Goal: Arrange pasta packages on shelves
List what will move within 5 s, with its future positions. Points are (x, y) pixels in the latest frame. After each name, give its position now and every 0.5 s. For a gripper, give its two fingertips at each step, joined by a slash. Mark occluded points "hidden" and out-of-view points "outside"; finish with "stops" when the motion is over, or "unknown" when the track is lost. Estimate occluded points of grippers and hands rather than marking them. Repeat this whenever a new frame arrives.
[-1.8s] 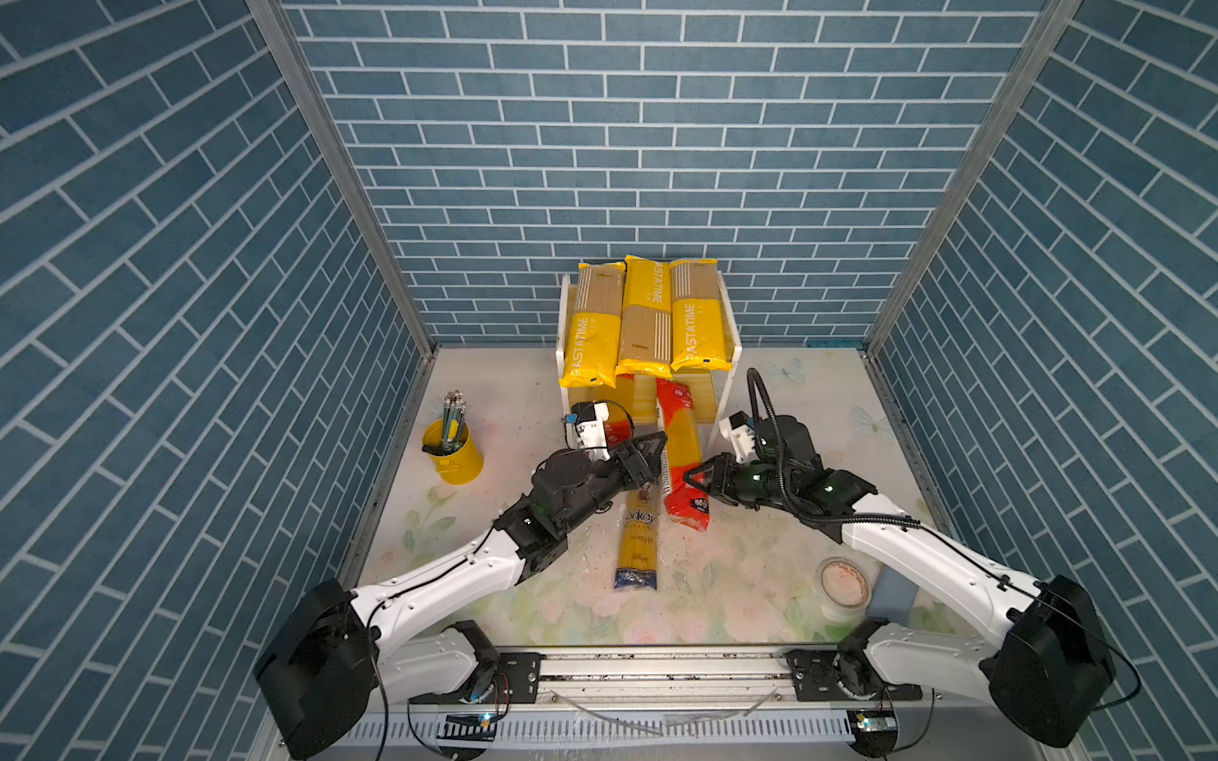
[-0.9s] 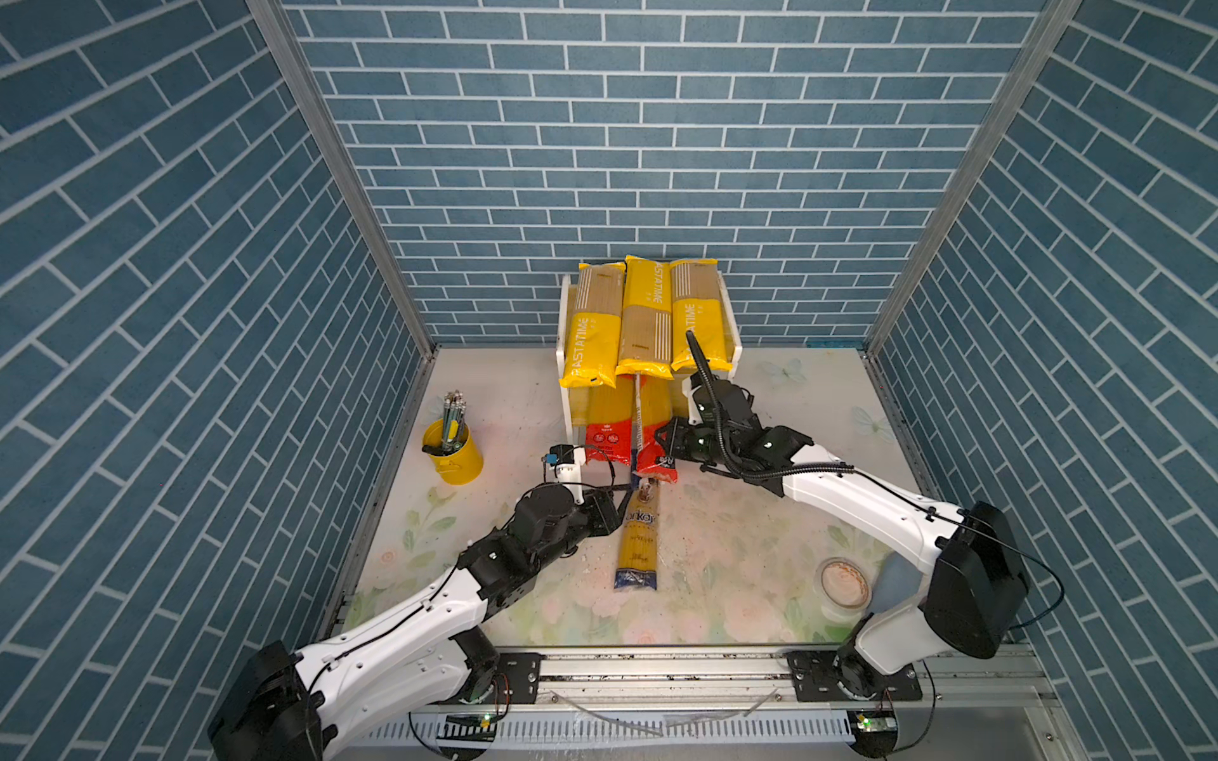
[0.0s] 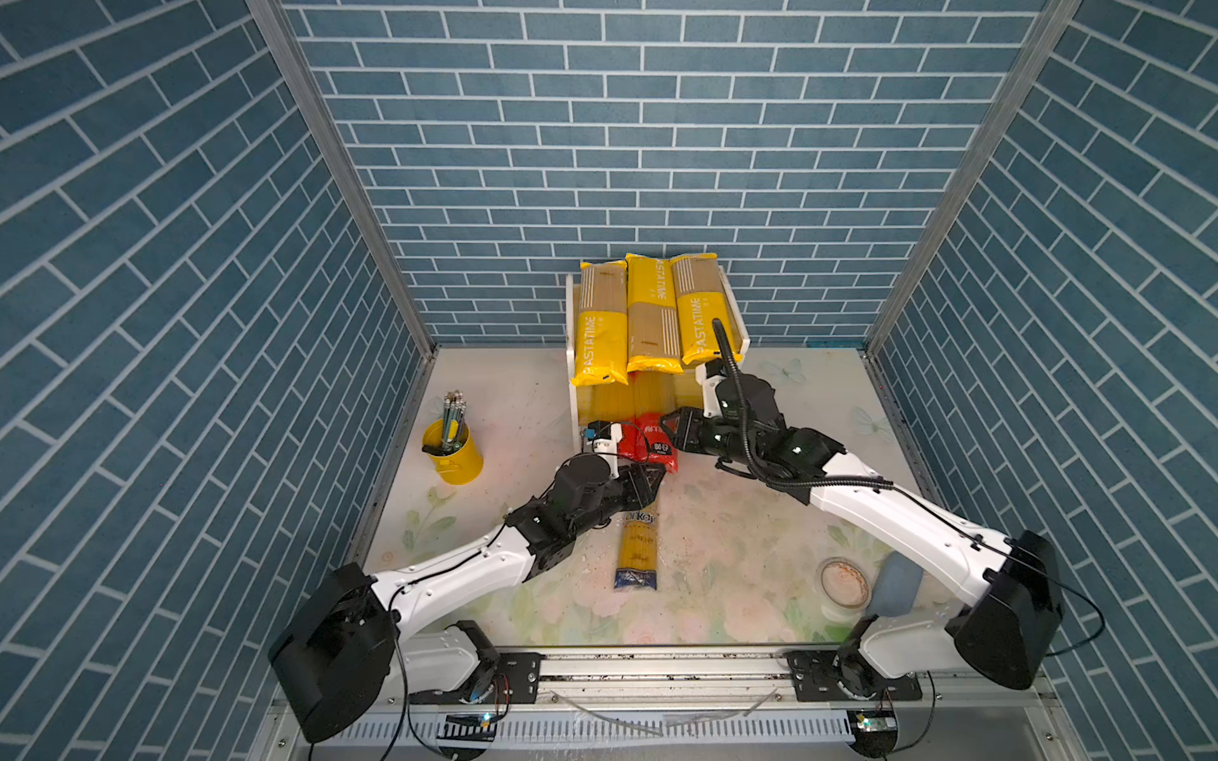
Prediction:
blue-ended spaghetti pack: (639, 521) (639, 521) (639, 521) (639, 521) (644, 516) (662, 522) (695, 527) (731, 532) (740, 498) (712, 436) (701, 415)
robot's left gripper: (646, 470)/(664, 468) (647, 454)/(667, 451) (628, 488)/(649, 487) (601, 556)/(624, 553) (638, 548)/(651, 546) (639, 546)/(659, 542) (640, 524)/(662, 523) (633, 507)/(659, 509) stops
robot's right gripper: (661, 421)/(676, 423) (685, 458)/(699, 460) (680, 515)/(695, 519) (655, 531)/(672, 538) (645, 530)/(656, 536) (663, 532)/(668, 535) (707, 549)/(712, 551) (744, 536)/(749, 537) (758, 503)/(763, 505) (722, 435)/(726, 437) (705, 403)/(709, 405)

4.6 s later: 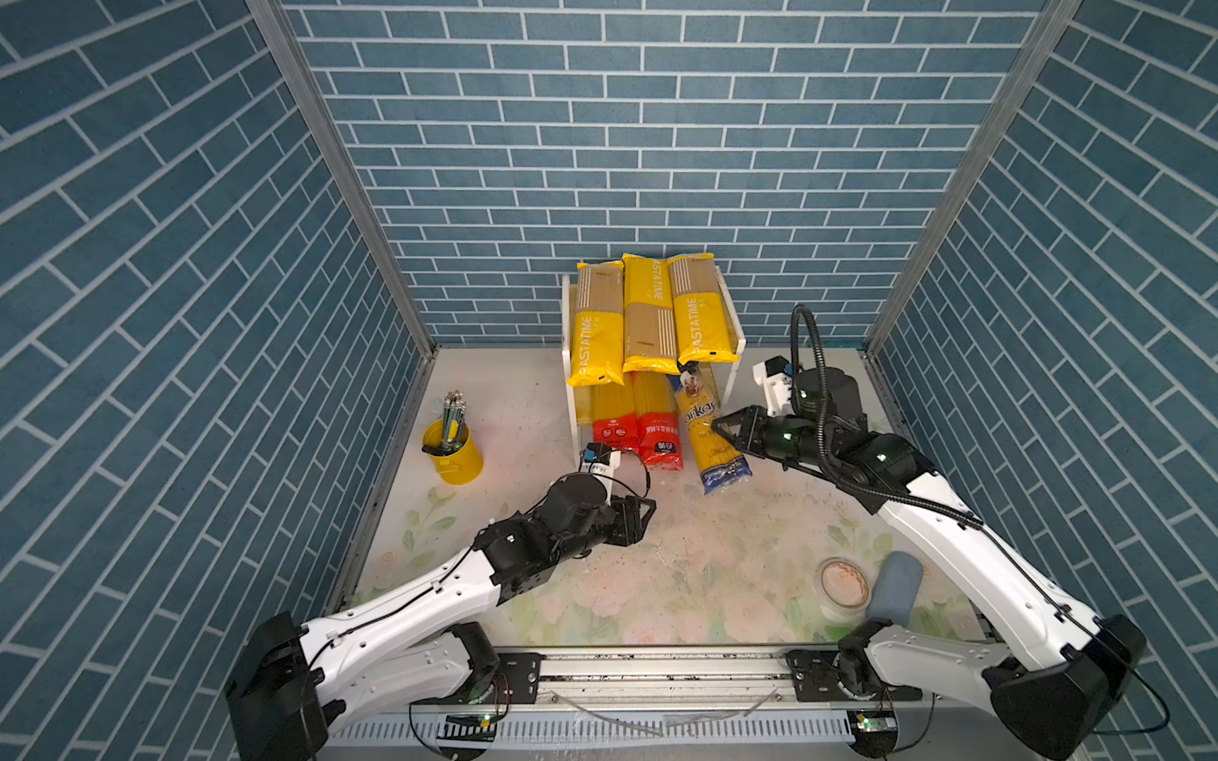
blue-ended spaghetti pack: (706, 424) (699, 413) (693, 401) (687, 392) (684, 390) (684, 388) (695, 386) stops
robot's right gripper: (715, 423)/(719, 424) (703, 402)/(707, 403) (699, 396)/(703, 397) (692, 391)/(696, 391) (689, 388)/(693, 387) (685, 387)/(698, 386) (699, 380)/(713, 378) (714, 444)/(716, 444) (718, 444)/(720, 444) (709, 423)/(711, 423) (690, 468)/(691, 468)

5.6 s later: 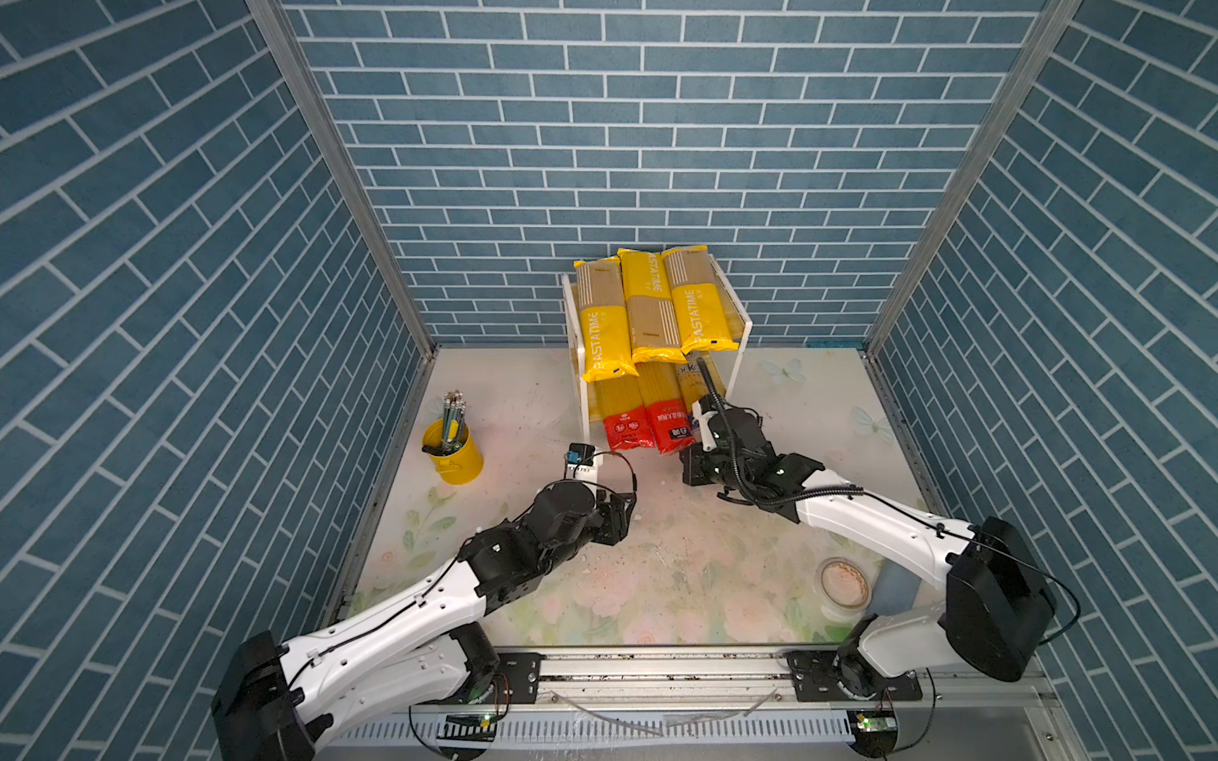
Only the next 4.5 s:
robot's left gripper: (607, 493)/(635, 497) (544, 462)/(584, 470) (462, 450)/(505, 446) (465, 454)/(513, 450) (452, 441)/(501, 433) stops
robot's right gripper: (682, 454)/(683, 454) (792, 440)/(805, 443) (861, 434)/(880, 440) (843, 449)/(863, 454) (825, 446)/(873, 457) stops

